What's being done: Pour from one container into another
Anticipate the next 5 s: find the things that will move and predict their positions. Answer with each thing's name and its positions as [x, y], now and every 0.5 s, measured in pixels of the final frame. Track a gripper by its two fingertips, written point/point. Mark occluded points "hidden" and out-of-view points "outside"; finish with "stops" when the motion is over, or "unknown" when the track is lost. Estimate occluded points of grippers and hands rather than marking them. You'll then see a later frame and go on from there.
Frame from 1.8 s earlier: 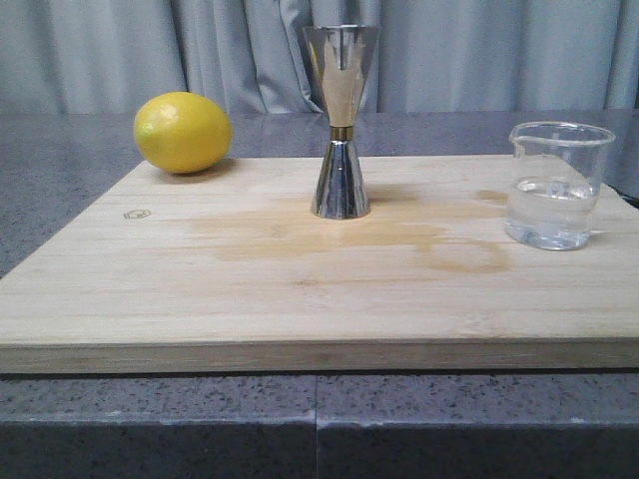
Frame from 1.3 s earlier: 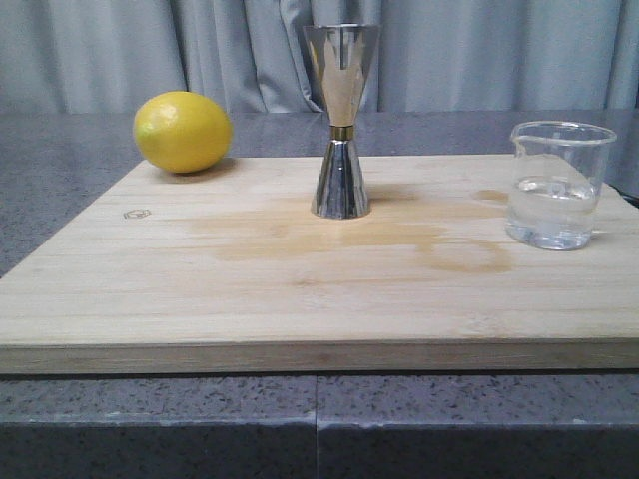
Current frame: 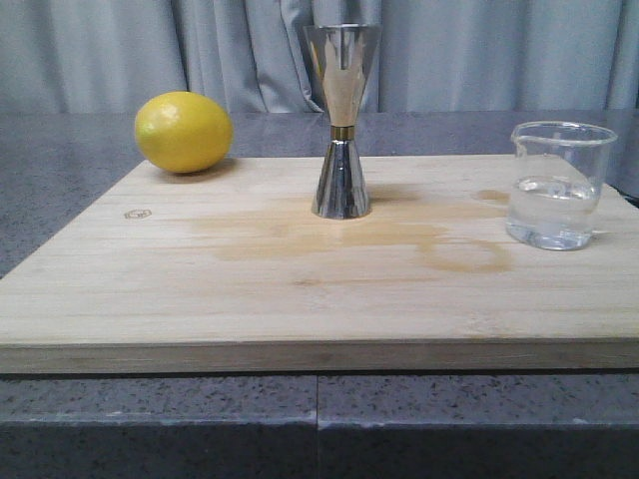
robot's left gripper: outside outside outside outside outside [162, 47]/[192, 41] [256, 106]/[282, 109] [338, 134]/[367, 145] [354, 133]/[383, 144] [367, 128]/[398, 142] [369, 131]/[392, 142]

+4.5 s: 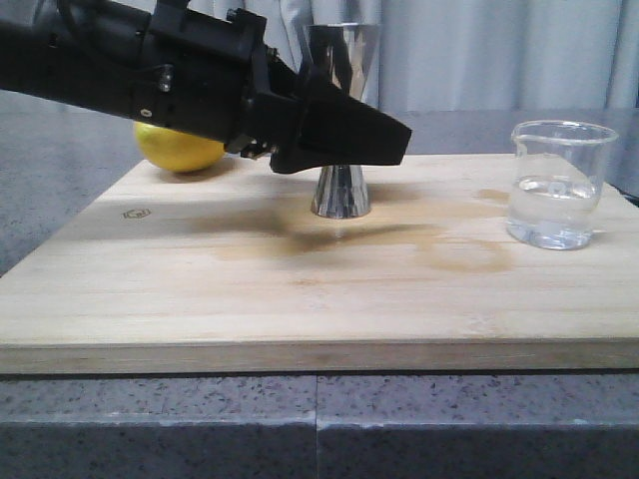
steel double-cone jigger: [341, 122] [344, 121] [347, 120] [349, 120] [352, 114] stops
robot's left gripper: [367, 128]/[398, 142] [369, 131]/[392, 142] [376, 133]/[386, 137] [380, 129]/[390, 133] [386, 123]/[395, 127] stops
robot's right gripper: outside outside outside outside outside [596, 113]/outside [554, 215]/[615, 203] [568, 203]/[631, 189] [597, 123]/outside outside [614, 149]/outside

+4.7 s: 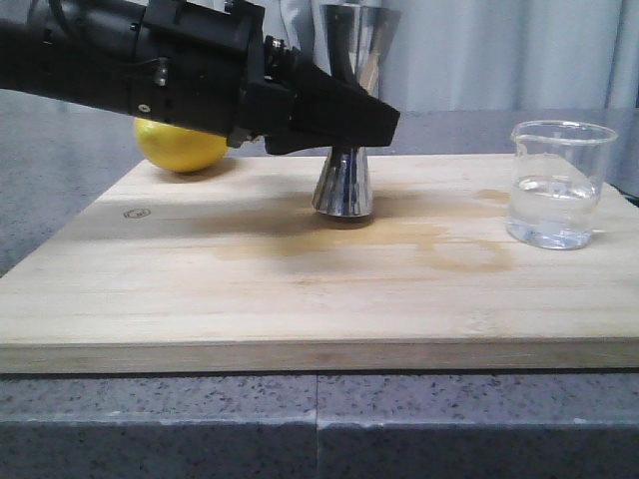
steel double-cone jigger: [351, 111] [352, 111] [353, 111] [353, 111] [353, 111] [353, 111] [353, 111] [353, 111] [353, 111] [358, 99] [365, 77]
small clear glass beaker: [557, 186] [557, 186] [557, 186] [557, 185] [558, 183] [558, 180] [531, 108] [496, 18] [496, 0] hidden hidden
robot's left gripper: [387, 123]/[396, 127] [387, 123]/[396, 127] [387, 123]/[396, 127] [387, 123]/[395, 127] [387, 123]/[395, 127] [387, 123]/[395, 127] [387, 123]/[395, 127] [387, 123]/[395, 127] [387, 123]/[395, 127] [402, 86]/[411, 88] [402, 86]/[411, 88]
robot's right gripper: outside [594, 175]/outside [544, 176]/[624, 162] [507, 187]/[584, 171] [503, 195]/[563, 181] [508, 193]/[558, 181] [472, 142]/[521, 133] [454, 27]/[503, 14] outside outside outside

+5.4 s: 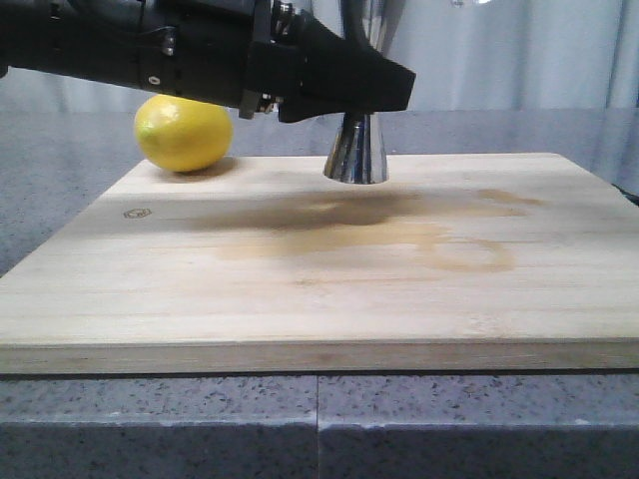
small clear glass beaker: [465, 0] [455, 0] [450, 0] [445, 0] [439, 0] hidden hidden hidden hidden hidden hidden

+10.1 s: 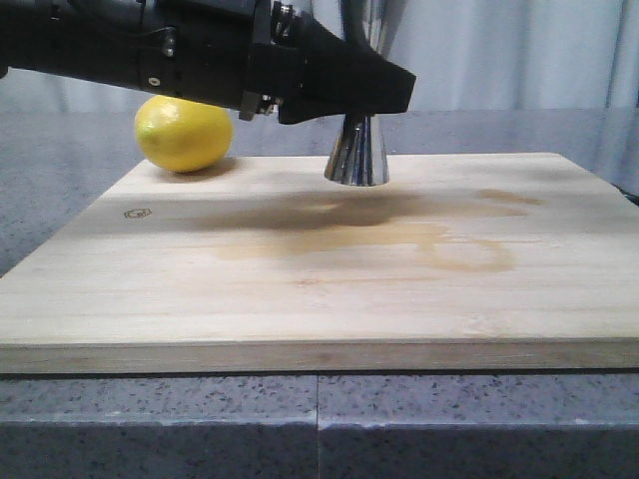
steel double-cone jigger: [365, 79] [365, 79] [365, 79] [365, 79] [365, 79] [365, 79] [365, 79] [364, 80] [341, 74] [333, 108] [333, 115]
small clear glass beaker: hidden [523, 0] [525, 33] [529, 87] [533, 141] [532, 152] stops
robot's left gripper: [402, 87]/[411, 89] [402, 87]/[411, 89] [402, 87]/[411, 89] [402, 87]/[411, 89] [402, 87]/[411, 89] [402, 87]/[411, 89] [402, 87]/[411, 89] [400, 90]/[408, 93] [380, 84]/[387, 88] [370, 124]/[375, 129] [369, 124]/[374, 129]
robot's right gripper: outside outside [505, 54]/[555, 46] [519, 111]/[569, 104] [499, 157]/[547, 150] [495, 163]/[544, 155] [487, 140]/[558, 130] [523, 14]/[603, 8] outside stops

